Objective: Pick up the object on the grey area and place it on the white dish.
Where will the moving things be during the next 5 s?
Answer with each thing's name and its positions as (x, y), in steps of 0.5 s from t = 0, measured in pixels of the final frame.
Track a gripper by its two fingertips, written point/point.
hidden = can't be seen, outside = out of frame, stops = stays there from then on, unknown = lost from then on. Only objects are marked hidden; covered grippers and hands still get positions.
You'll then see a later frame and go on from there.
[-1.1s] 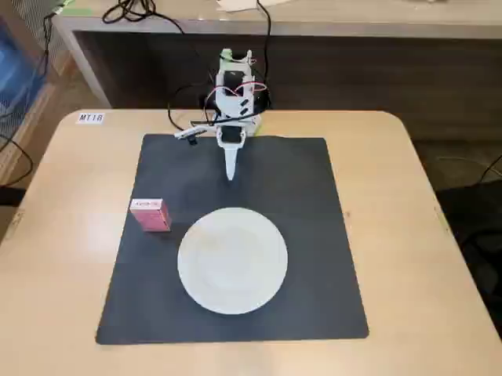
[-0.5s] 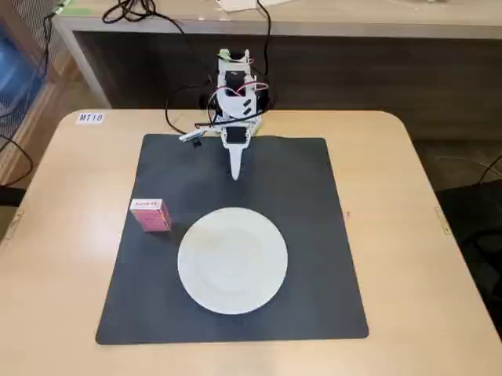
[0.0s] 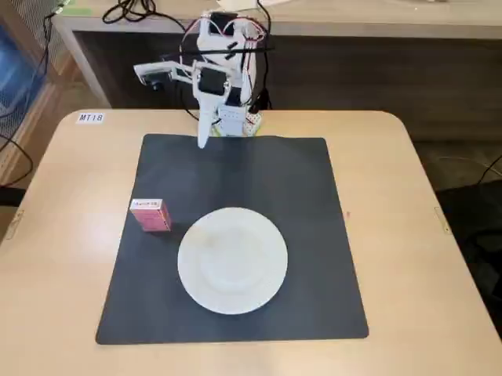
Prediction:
small pink box: (151, 215) (151, 215) (151, 215) (151, 215) (151, 215) (150, 214) (150, 213) (223, 232) (242, 242) (247, 244) (247, 244)
white robot gripper: (202, 147)/(203, 144) (164, 167)/(166, 163) (140, 201)/(153, 176) (133, 217)/(153, 180) (135, 235)/(154, 203) (143, 232)/(155, 209) (152, 223)/(156, 211) (228, 241)/(227, 228) (247, 249)/(244, 237) (253, 253)/(248, 239) (259, 267)/(247, 239)

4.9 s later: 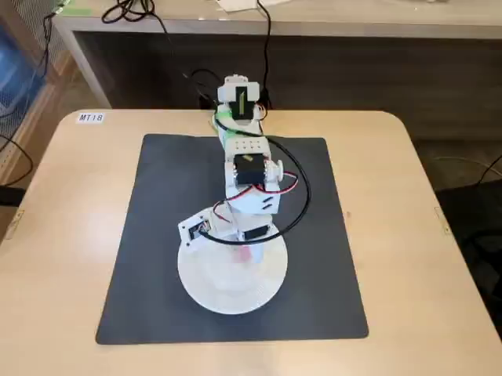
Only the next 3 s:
white robot gripper: (257, 262)/(248, 239) (264, 285)/(246, 238) (262, 258)/(242, 218) (249, 207)/(238, 184) (240, 158)/(239, 153) (236, 175)/(235, 171) (233, 182)/(233, 179)

